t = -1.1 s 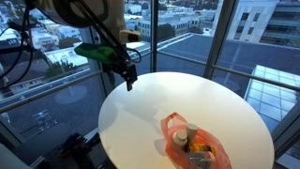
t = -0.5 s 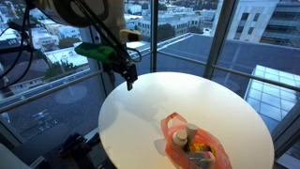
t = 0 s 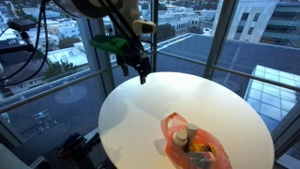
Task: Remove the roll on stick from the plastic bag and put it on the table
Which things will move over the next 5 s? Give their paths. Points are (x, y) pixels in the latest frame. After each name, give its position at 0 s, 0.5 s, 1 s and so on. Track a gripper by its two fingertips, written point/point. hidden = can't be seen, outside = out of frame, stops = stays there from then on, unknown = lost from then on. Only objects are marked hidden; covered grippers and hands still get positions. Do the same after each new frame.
white roll-on stick: (190, 134) (190, 134) (190, 134) (190, 134) (190, 134) (190, 134) (190, 134) (190, 133) (189, 129) (187, 123) (178, 107)
gripper: (143, 84)/(128, 77) (166, 92)/(152, 81) (192, 108)/(178, 93) (203, 124)/(191, 106) (200, 135)/(190, 117) (200, 135)/(191, 117) (198, 142)/(189, 123) (196, 141)/(190, 129) (194, 137)/(191, 130) (192, 123)/(188, 116) (181, 103)/(178, 97)

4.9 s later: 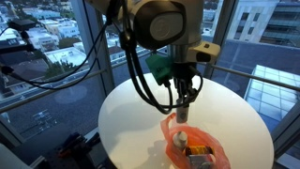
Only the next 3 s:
white roll-on stick: (182, 110) (165, 99) (156, 108) (148, 119) (148, 122) stops
gripper: (185, 108)/(182, 102) (168, 95)/(164, 90) (152, 102)/(149, 98) (149, 115)/(146, 111) (153, 120)/(148, 113) (156, 118)/(147, 106) (150, 113)/(136, 101)

